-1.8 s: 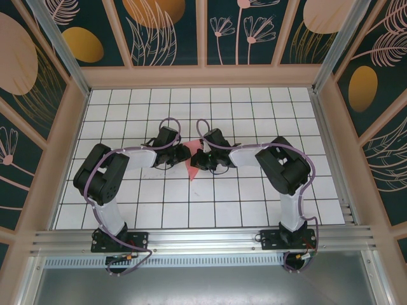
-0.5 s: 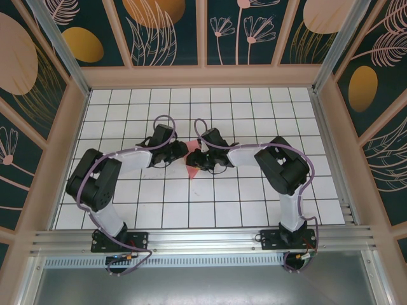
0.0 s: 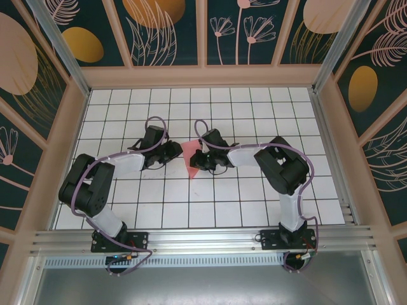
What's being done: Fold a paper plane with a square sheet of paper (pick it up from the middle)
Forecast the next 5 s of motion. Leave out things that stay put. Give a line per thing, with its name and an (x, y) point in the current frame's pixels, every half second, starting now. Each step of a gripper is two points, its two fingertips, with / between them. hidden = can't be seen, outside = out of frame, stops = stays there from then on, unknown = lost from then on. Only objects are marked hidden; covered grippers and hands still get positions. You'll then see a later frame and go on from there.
robot's left gripper: (178, 152)/(181, 150) (189, 157)/(189, 156) (187, 164)/(187, 163) stops
robot's right gripper: (191, 165)/(192, 165) (192, 165)/(192, 165) (192, 165)/(192, 165) (191, 167)/(191, 167) (190, 175)/(190, 175) (191, 177)/(191, 177) (191, 178)/(191, 178) (191, 180)/(191, 180) (190, 180)/(190, 180) (191, 175)/(191, 175) (193, 173)/(194, 173)

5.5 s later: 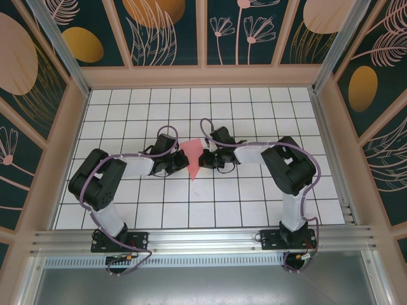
pink folded paper: (192, 156) (192, 155) (192, 155) (194, 155) (199, 155) stops
robot's left gripper: (187, 163)/(187, 163) (187, 163)/(187, 163) (187, 163)/(187, 163) (188, 162)/(188, 162) (188, 154)/(192, 153) (197, 166)/(199, 165) (197, 174)/(197, 174) (197, 174)/(197, 174) (196, 176)/(198, 176) stops
robot's right gripper: (200, 165)/(200, 165) (201, 156)/(201, 156) (203, 155)/(203, 155) (202, 153)/(202, 153) (210, 157)/(211, 158) (210, 157)/(210, 157) (206, 152)/(206, 152) (199, 166)/(200, 166) (201, 170)/(201, 170) (199, 171)/(199, 172) (202, 168)/(202, 168)

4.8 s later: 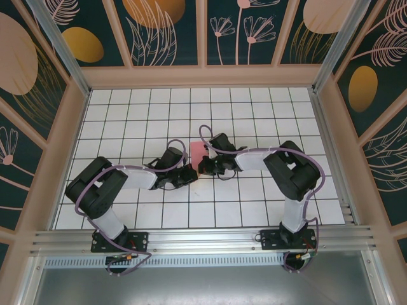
pink folded paper: (200, 157) (200, 157) (199, 158) (199, 158) (199, 158) (199, 158) (198, 158) (197, 157) (206, 153) (210, 151) (207, 150)
robot's left gripper: (197, 178)/(197, 178) (197, 178)/(197, 178) (195, 176)/(197, 175) (195, 161)/(197, 160) (191, 162)/(192, 161) (190, 163)/(191, 162) (190, 163)/(191, 162) (188, 162)/(191, 161) (184, 155)/(197, 150) (184, 147)/(198, 150) (192, 153)/(202, 161)
robot's right gripper: (200, 171)/(200, 171) (207, 162)/(207, 162) (215, 146)/(219, 147) (211, 154)/(219, 157) (205, 156)/(213, 160) (205, 157)/(212, 160) (202, 160)/(207, 162) (203, 162)/(203, 162) (212, 150)/(212, 150) (210, 151)/(210, 151) (208, 148)/(208, 148)

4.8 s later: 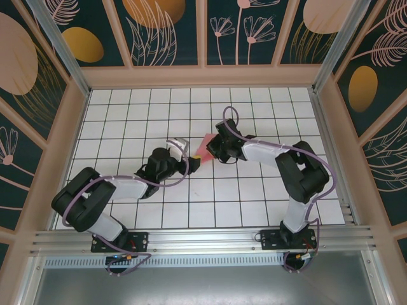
pink folded paper: (207, 150) (206, 150) (205, 151) (204, 152) (204, 155) (202, 160) (201, 161) (200, 162) (199, 162) stops
robot's left gripper: (188, 149)/(200, 157) (194, 152)/(202, 160) (199, 154)/(204, 160) (201, 155)/(203, 156) (201, 158)/(201, 158) (199, 162)/(199, 162) (198, 164)/(198, 164) (197, 166)/(198, 166) (198, 165)/(202, 165) (196, 165)/(199, 165) (193, 163)/(194, 163)
robot's right gripper: (209, 151)/(210, 151) (208, 150)/(208, 150) (207, 152)/(207, 152) (205, 153)/(205, 153) (211, 138)/(220, 146) (212, 150)/(218, 153) (206, 154)/(210, 156) (206, 156)/(210, 158) (204, 159)/(209, 161) (204, 158)/(209, 161) (202, 155)/(207, 158)

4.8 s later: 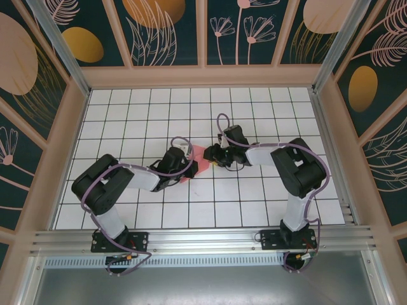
robot's left gripper: (196, 165)/(197, 165) (191, 162)/(192, 162) (188, 163)/(189, 163) (187, 164)/(187, 164) (185, 164)/(187, 163) (180, 164)/(185, 161) (185, 162)/(191, 160) (184, 163)/(188, 161) (183, 162)/(187, 161) (182, 163)/(186, 162) (183, 164)/(185, 163)
robot's right gripper: (204, 157)/(209, 160) (198, 157)/(203, 160) (193, 155)/(199, 158) (191, 155)/(200, 158) (191, 153)/(200, 157) (190, 153)/(200, 156) (191, 152)/(200, 156) (191, 153)/(201, 156) stops

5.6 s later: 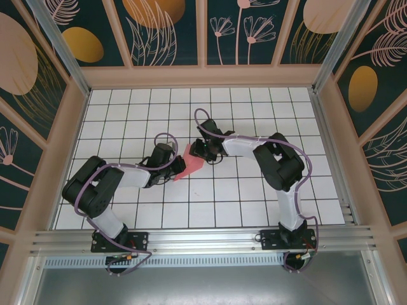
robot's right gripper: (194, 154)/(201, 156) (193, 153)/(201, 156) (192, 153)/(201, 155) (194, 145)/(198, 146) (190, 157)/(190, 157) (191, 161)/(192, 161) stops

